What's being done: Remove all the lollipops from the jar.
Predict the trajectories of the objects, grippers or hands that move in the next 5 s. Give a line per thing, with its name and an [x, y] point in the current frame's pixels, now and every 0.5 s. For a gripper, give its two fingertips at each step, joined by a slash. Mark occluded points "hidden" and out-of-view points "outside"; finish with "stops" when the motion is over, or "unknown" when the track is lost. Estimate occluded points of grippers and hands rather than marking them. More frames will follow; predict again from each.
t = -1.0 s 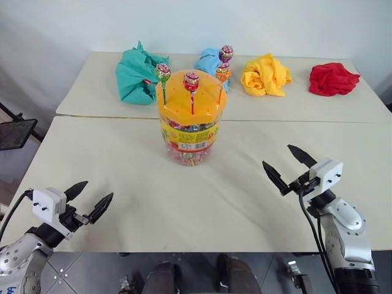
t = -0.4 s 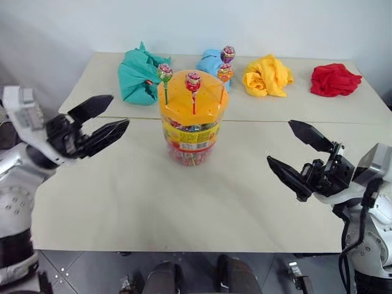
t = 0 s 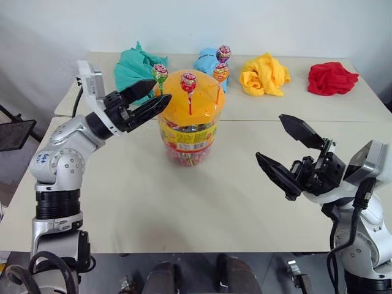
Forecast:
green lollipop: [160, 81] [146, 66] [88, 166] [96, 198] [89, 206] [85, 209] [85, 209] [83, 210] [85, 209] [81, 213] [84, 209]
orange lollipop: [220, 80] [221, 80] [212, 81] [221, 81] [211, 81] [206, 78] [225, 93] [265, 143] [292, 175] stops
purple lollipop: [222, 61] [222, 61] [212, 62] [219, 63] [208, 62] [202, 62] [202, 61] [198, 61] [202, 61] [197, 60] [238, 29]
red lollipop: [189, 90] [190, 91] [181, 93] [188, 92] [177, 92] [172, 93] [172, 93] [168, 94] [171, 93] [167, 93] [171, 93]
left gripper: [156, 80]/[171, 95] [154, 72]/[158, 72] [92, 169]/[94, 170] [91, 195]/[102, 197] [85, 102]/[94, 117] [92, 109]/[100, 123] [94, 114]/[100, 130] [105, 121]/[112, 140] [94, 118]/[103, 132] [94, 112]/[102, 125] [100, 115]/[107, 130]
right gripper: [279, 115]/[256, 153] [273, 114]/[248, 152] [234, 148]/[229, 194] [241, 148]/[236, 186] [224, 72]/[204, 99] [208, 86]/[200, 97] [220, 94]/[216, 100] [254, 115]/[247, 127] [249, 74]/[239, 90] [198, 64]/[190, 73] [229, 36]/[225, 39]

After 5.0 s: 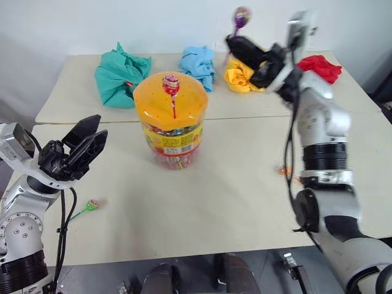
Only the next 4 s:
purple lollipop: [238, 29] [272, 76] [279, 124] [282, 162] hidden hidden hidden [282, 161] [280, 161]
red lollipop: [171, 93] [172, 95] [170, 95] [167, 94] [164, 96] [192, 98] [248, 122] [304, 146] [325, 155]
left gripper: [100, 115]/[107, 130] [106, 125]/[113, 143] [98, 124]/[104, 140] [92, 124]/[97, 138] [98, 129]/[102, 143] [106, 133]/[110, 149] [115, 144]/[120, 163] [124, 155]/[130, 177] [114, 165]/[124, 183]
right gripper: [229, 36]/[225, 39] [244, 58]/[240, 71] [226, 77]/[221, 102] [192, 92]/[187, 128] [166, 99]/[164, 113] [181, 99]/[179, 107] [235, 111]/[228, 126] [288, 122]/[278, 146] [285, 135]/[284, 170]

